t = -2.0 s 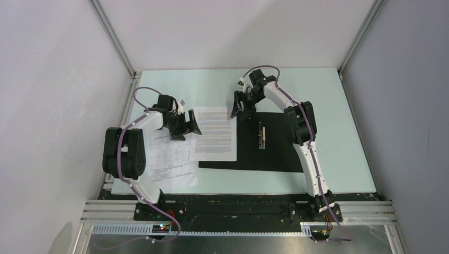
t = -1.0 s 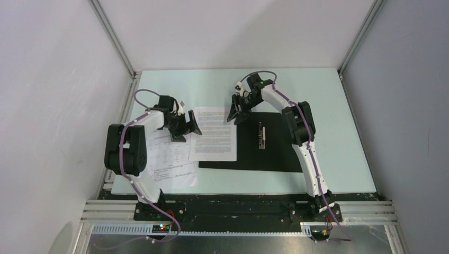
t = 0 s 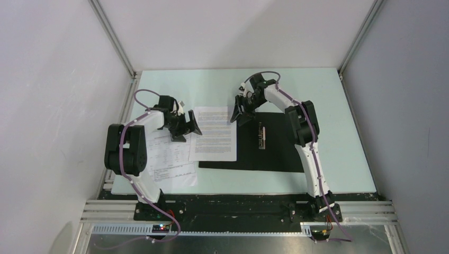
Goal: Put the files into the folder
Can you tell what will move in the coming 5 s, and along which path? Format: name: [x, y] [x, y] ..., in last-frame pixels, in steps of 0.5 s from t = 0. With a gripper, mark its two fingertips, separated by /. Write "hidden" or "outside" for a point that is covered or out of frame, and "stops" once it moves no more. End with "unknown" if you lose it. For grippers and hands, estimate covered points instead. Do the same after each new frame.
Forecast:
densely printed text sheet: [214, 133] [214, 133] [214, 133] [213, 134] [211, 133] [211, 132] [219, 124] [276, 106] [296, 141] [292, 137] [286, 134]
robot's left gripper: [186, 140]/[201, 134] [186, 140]/[201, 134] [186, 140]/[201, 134] [186, 140]/[201, 134] [187, 140]/[202, 134] [187, 140]/[202, 134] [180, 120]/[197, 115] [185, 104]/[201, 101] [187, 108]/[204, 105] [184, 113]/[200, 112] [181, 114]/[198, 114]
robot's right gripper: [231, 122]/[238, 125] [228, 123]/[236, 126] [229, 121]/[237, 124] [227, 124]/[235, 127] [221, 120]/[227, 125] [220, 124]/[222, 126] [227, 108]/[227, 108] [290, 106]/[290, 106] [309, 136]/[309, 136] [305, 130]/[305, 130] [296, 129]/[296, 129]

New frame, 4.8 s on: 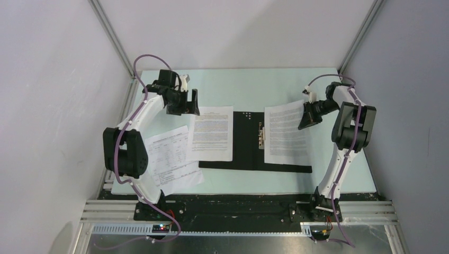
robot's left gripper: [182, 114]/[199, 114] [180, 115]/[198, 115] [180, 115]/[198, 115] [180, 115]/[198, 115] [180, 115]/[198, 115] [180, 115]/[198, 115] [180, 115]/[198, 115] [177, 120]/[195, 118] [180, 120]/[196, 115] [185, 130]/[199, 124] [186, 134]/[200, 127]
robot's right gripper: [299, 128]/[299, 128] [293, 127]/[293, 127] [292, 133]/[292, 133] [293, 134]/[293, 134] [295, 135]/[295, 135] [293, 134]/[297, 136] [293, 133]/[307, 135] [295, 104]/[312, 103] [238, 102]/[249, 101] [228, 104]/[238, 106] [224, 108]/[230, 109]

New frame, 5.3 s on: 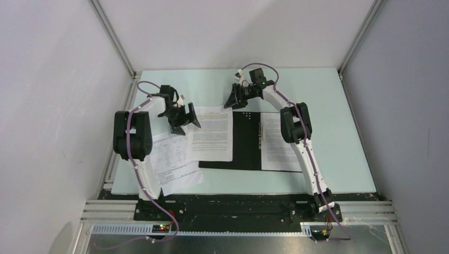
printed text sheet with heading: [211, 133] [211, 133] [227, 109] [272, 125] [289, 135] [295, 140] [288, 140] stops
robot's left gripper: [186, 134]/[200, 127] [186, 134]/[200, 127] [184, 125]/[198, 118] [182, 107]/[197, 101] [182, 110]/[197, 104] [180, 118]/[196, 112] stops
robot's right gripper: [224, 108]/[228, 110] [221, 119]/[222, 120] [230, 99]/[230, 99] [285, 102]/[285, 102] [305, 132]/[305, 132] [305, 125]/[305, 125] [296, 123]/[296, 123] [294, 124]/[294, 124] [293, 124]/[293, 124] [294, 124]/[294, 125] [289, 126]/[301, 126]

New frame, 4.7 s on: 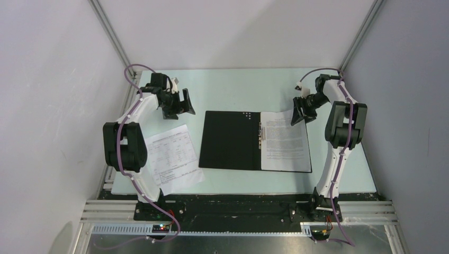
form sheet with handwritten table: [173, 159] [173, 159] [173, 159] [173, 159] [173, 159] [173, 159] [174, 155] [177, 141] [184, 122] [229, 99] [264, 108]
robot's left gripper: [178, 118]/[194, 113] [176, 118]/[192, 113] [144, 132]/[162, 122] [136, 155]/[150, 140] [132, 154]/[145, 141] [137, 160]/[150, 147] [138, 160]/[151, 147] [140, 158]/[152, 145] [140, 134]/[153, 123] [151, 108]/[167, 99] [179, 105]/[194, 100]
robot's right gripper: [291, 125]/[298, 125] [292, 123]/[307, 122] [281, 107]/[295, 102] [224, 113]/[232, 108] [194, 123]/[201, 124] [177, 125]/[187, 124] [176, 130]/[183, 130] [182, 137]/[182, 137] [191, 103]/[191, 103] [228, 68]/[228, 68] [268, 91]/[268, 91]

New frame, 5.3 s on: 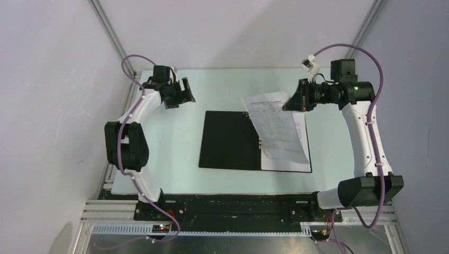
form sheet with handwritten table: [278, 127] [286, 139] [290, 140] [288, 138] [285, 138] stops
robot's left gripper: [179, 106]/[194, 101] [178, 108]/[194, 103] [178, 112]/[193, 108] [177, 116]/[193, 112] [177, 116]/[193, 112] [177, 116]/[193, 112] [175, 117]/[192, 112] [186, 111]/[203, 108] [208, 109]/[223, 108] [217, 120]/[230, 119] [215, 127]/[229, 125]
robot's right gripper: [283, 108]/[283, 108] [299, 114]/[299, 114] [304, 118]/[304, 118] [297, 114]/[297, 114] [295, 115]/[295, 115] [295, 116]/[296, 117] [297, 113]/[312, 119] [283, 107]/[295, 108] [261, 111]/[268, 113] [258, 116]/[263, 119] [257, 119]/[263, 122]

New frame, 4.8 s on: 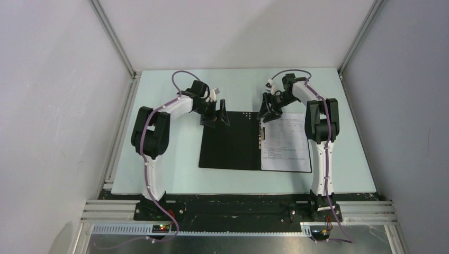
robot's left gripper: [215, 127]/[229, 124] [214, 127]/[229, 124] [214, 127]/[229, 124] [212, 125]/[226, 122] [228, 105]/[242, 102] [243, 122]/[252, 119] [254, 130]/[259, 128] [255, 129]/[260, 128] [259, 131]/[262, 130] [259, 132]/[260, 132] [259, 132]/[260, 132]
robot's right gripper: [257, 119]/[263, 122] [255, 120]/[261, 123] [253, 119]/[257, 123] [254, 124]/[259, 127] [262, 126]/[268, 129] [261, 130]/[266, 133] [262, 131]/[266, 134] [262, 132]/[266, 135] [262, 132]/[266, 134] [260, 133]/[264, 135] [258, 134]/[261, 136]

